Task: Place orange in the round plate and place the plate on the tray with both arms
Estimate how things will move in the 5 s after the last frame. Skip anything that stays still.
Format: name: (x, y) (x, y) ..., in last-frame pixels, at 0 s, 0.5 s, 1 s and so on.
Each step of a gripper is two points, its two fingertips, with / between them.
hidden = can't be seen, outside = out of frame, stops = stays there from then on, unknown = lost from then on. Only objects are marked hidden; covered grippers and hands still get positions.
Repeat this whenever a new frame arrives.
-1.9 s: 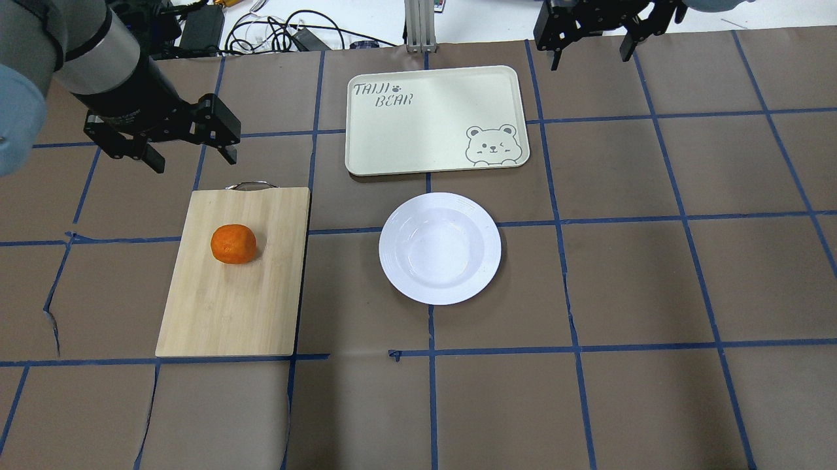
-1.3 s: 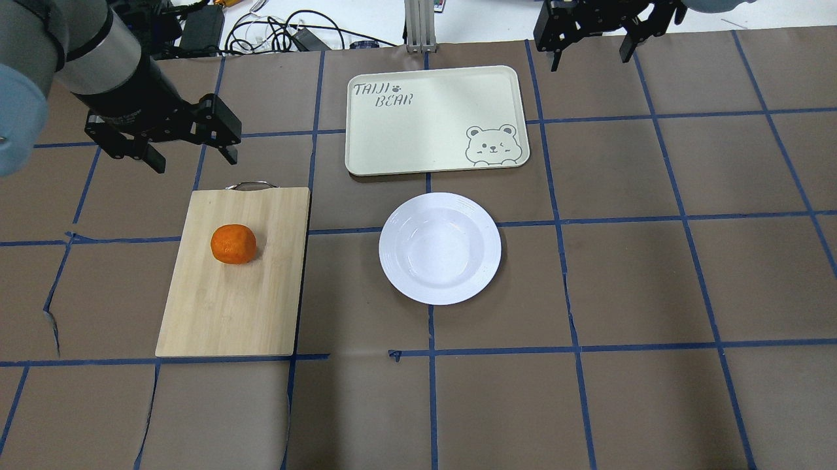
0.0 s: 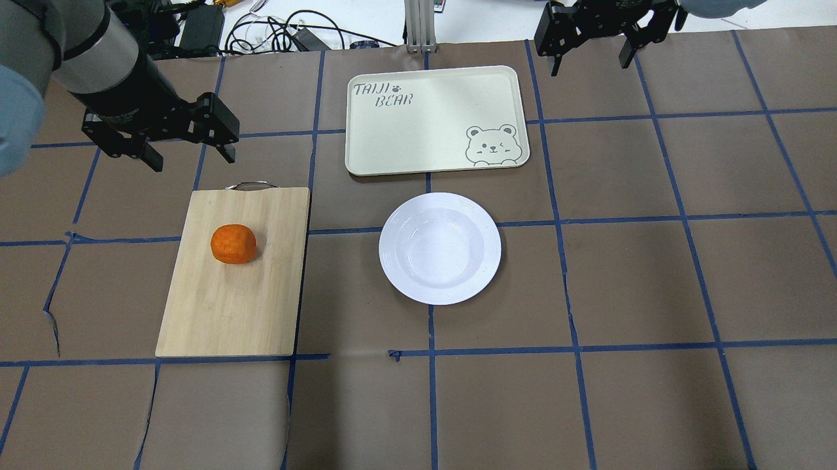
orange: (234, 244) (234, 244) (234, 244) (234, 244) (234, 244) (234, 244) (234, 244) (233, 244) (229, 227) (273, 178) (335, 178)
robot's left gripper: (163, 166)/(230, 157) (163, 166)/(229, 158) (159, 177)/(223, 166) (166, 223)/(224, 212) (178, 243)/(232, 240) (189, 248)/(240, 247) (200, 251)/(248, 250) (209, 253)/(254, 252) (215, 239)/(251, 236) (254, 189)/(291, 183) (336, 191)/(372, 181)

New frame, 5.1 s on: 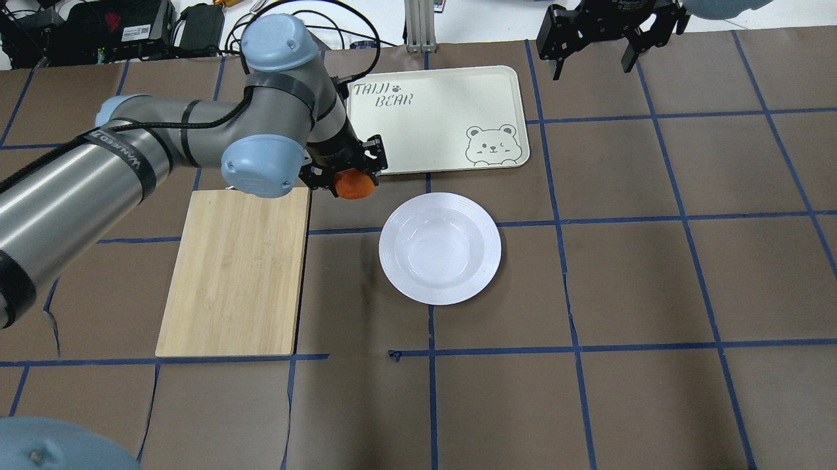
orange: (353, 180) (408, 202) (422, 216) (427, 222) stops
robot's left gripper: (356, 196)/(391, 185) (396, 214)/(431, 204) (408, 228)/(445, 217) (395, 215)/(442, 201) (324, 173)/(375, 160) (214, 150)/(271, 129) (158, 151)/(221, 133) (152, 147)/(217, 130) (152, 148)/(219, 130) (163, 147)/(229, 134) (165, 148)/(230, 138)
robot's right gripper: (557, 76)/(622, 70) (557, 83)/(621, 78) (556, 91)/(620, 86) (553, 101)/(615, 96) (523, 138)/(581, 139) (498, 189)/(547, 193) (477, 228)/(521, 234) (471, 245)/(513, 254) (463, 249)/(503, 261) (461, 248)/(501, 262) (461, 245)/(497, 259)

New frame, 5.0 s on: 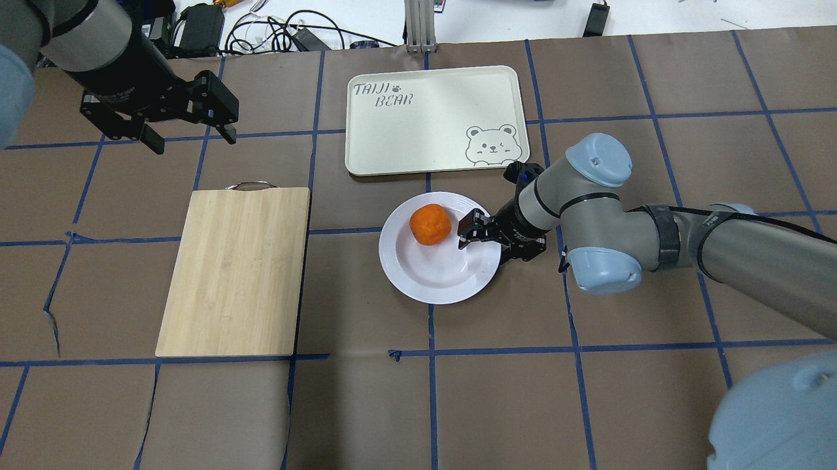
orange: (430, 225) (430, 225) (429, 225) (424, 214) (423, 189) (418, 150) (439, 82) (437, 91) (429, 101) (447, 95) (447, 95)
white round plate: (439, 248) (439, 248) (437, 247) (432, 235) (430, 210) (423, 171) (445, 101) (445, 105) (447, 110) stops
robot's left gripper: (165, 148)/(230, 138) (164, 149)/(230, 139) (165, 155)/(231, 145) (165, 157)/(231, 147) (166, 159)/(232, 149) (167, 163)/(233, 154) (168, 165)/(233, 155) (167, 164)/(233, 155) (167, 164)/(232, 154) stops
robot's right gripper: (461, 245)/(497, 259) (461, 244)/(495, 259) (461, 247)/(481, 257) (464, 245)/(472, 250) (462, 215)/(465, 216) (456, 149)/(459, 151) (475, 111)/(477, 112) (473, 112)/(478, 117) (478, 89)/(511, 111) (523, 79)/(574, 89) (560, 105)/(629, 114)

